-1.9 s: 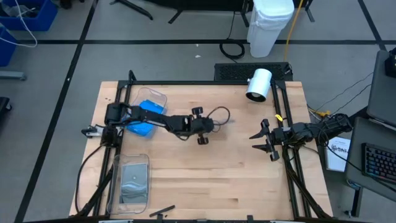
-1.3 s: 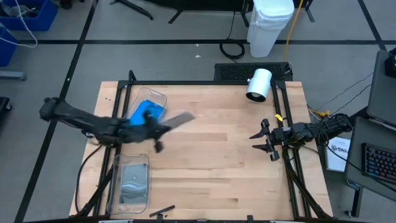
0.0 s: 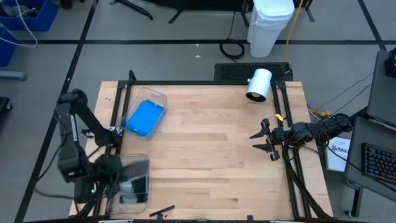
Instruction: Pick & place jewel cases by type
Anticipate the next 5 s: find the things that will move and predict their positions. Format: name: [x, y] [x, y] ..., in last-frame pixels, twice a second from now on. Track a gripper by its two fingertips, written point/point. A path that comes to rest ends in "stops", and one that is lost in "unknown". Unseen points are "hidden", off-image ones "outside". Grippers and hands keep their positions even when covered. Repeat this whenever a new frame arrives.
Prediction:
gray jewel case: [132, 171] [130, 174] [133, 179] [144, 181] [147, 178] [145, 175] stops
clear plastic container: [129, 184] [129, 184] [131, 184] [136, 183] stops
robot's left gripper: [122, 178]/[122, 179] [117, 181]/[118, 182] [125, 184]/[126, 185] [135, 192]/[136, 194] [139, 193]/[141, 195] [148, 191]/[150, 195] [165, 177]/[166, 180] [178, 154]/[180, 157] [172, 138]/[173, 141] [163, 133]/[163, 136] [158, 130]/[158, 133]

